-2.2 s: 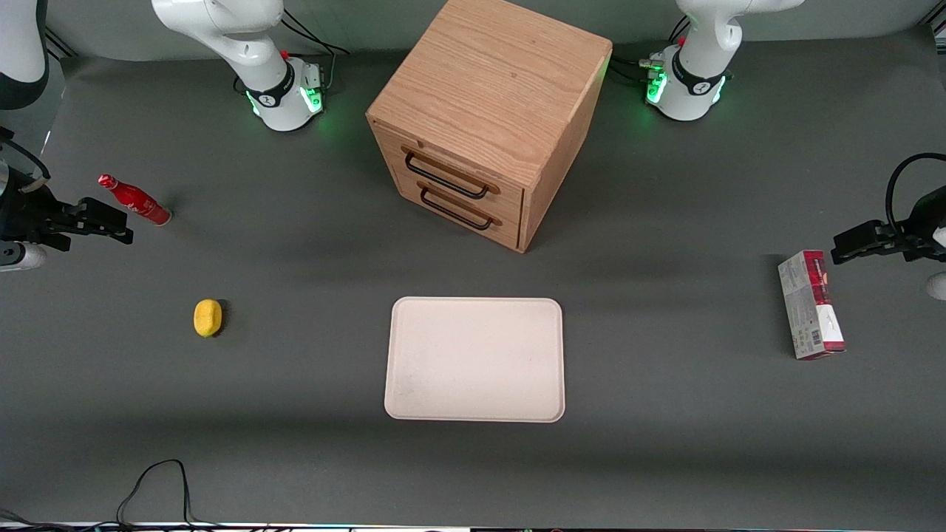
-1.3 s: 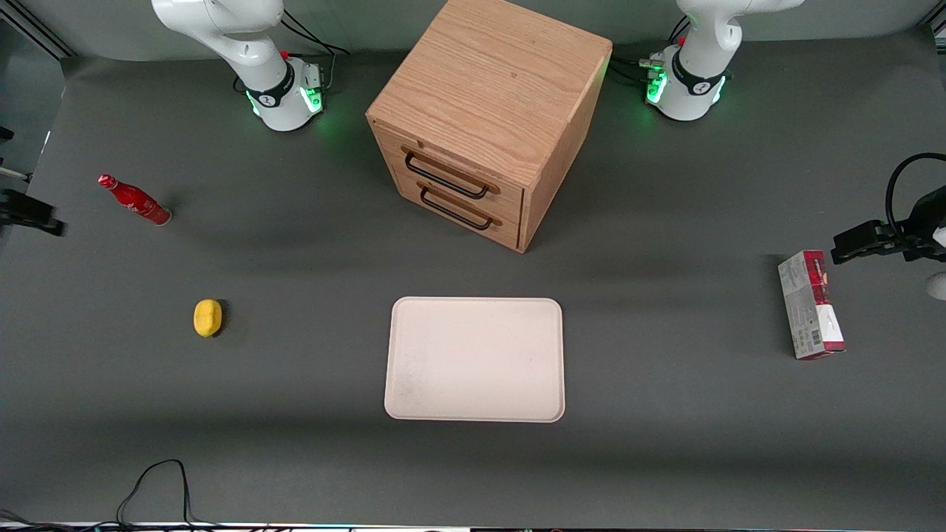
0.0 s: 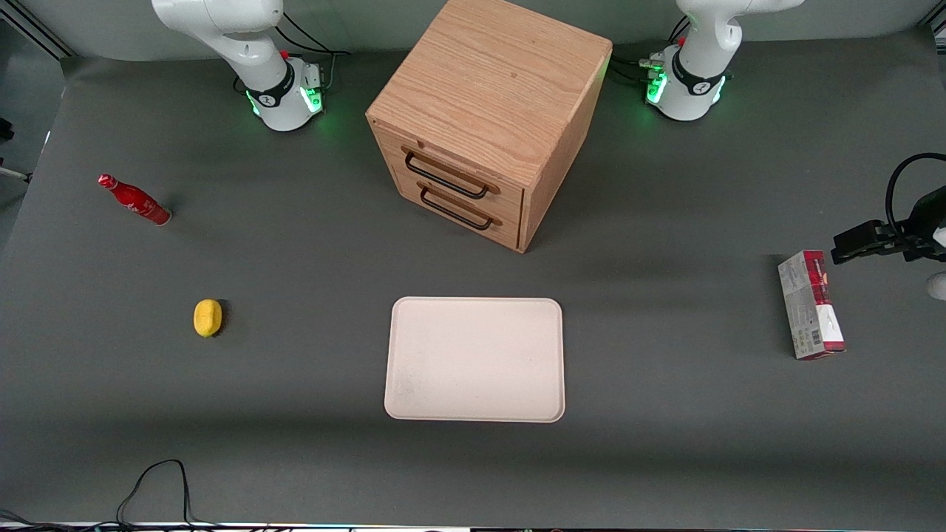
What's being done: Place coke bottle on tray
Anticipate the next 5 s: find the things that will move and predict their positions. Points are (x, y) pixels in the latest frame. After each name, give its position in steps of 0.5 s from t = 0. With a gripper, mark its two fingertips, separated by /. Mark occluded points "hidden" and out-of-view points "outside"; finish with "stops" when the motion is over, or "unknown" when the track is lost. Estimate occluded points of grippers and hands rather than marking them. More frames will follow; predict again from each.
red coke bottle: (137, 201) (137, 201) (137, 201) (137, 201) (137, 201) (133, 200) (123, 199) (79, 195) (118, 222) (156, 250) (194, 276)
gripper: outside/(6, 129) (44, 165)/(83, 165) (75, 178)/(111, 177) (85, 186)/(122, 184) (94, 186)/(131, 185) (112, 193)/(130, 191) (113, 193)/(126, 192) (30, 183)/(47, 180) outside outside/(0, 193) (163, 270)/(186, 261)

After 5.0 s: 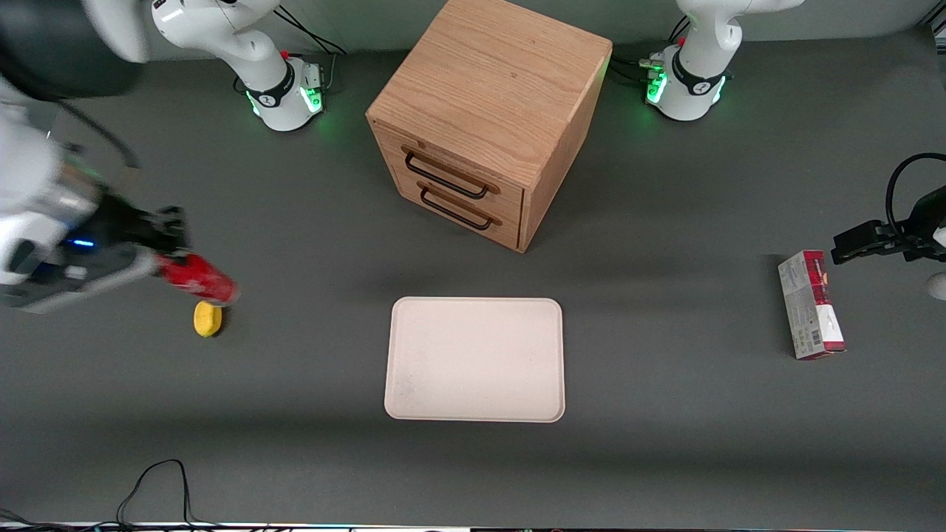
red coke bottle: (194, 276) hidden hidden hidden (409, 368) stops
gripper: (160, 269)/(183, 260) (326, 286)/(346, 277) (375, 313)/(394, 303) (397, 360)/(414, 352) (399, 364)/(415, 357) (391, 372)/(424, 356) (361, 346)/(410, 322) (283, 280)/(343, 256) (140, 269)/(200, 259) (72, 234)/(127, 228) (74, 238)/(131, 233)

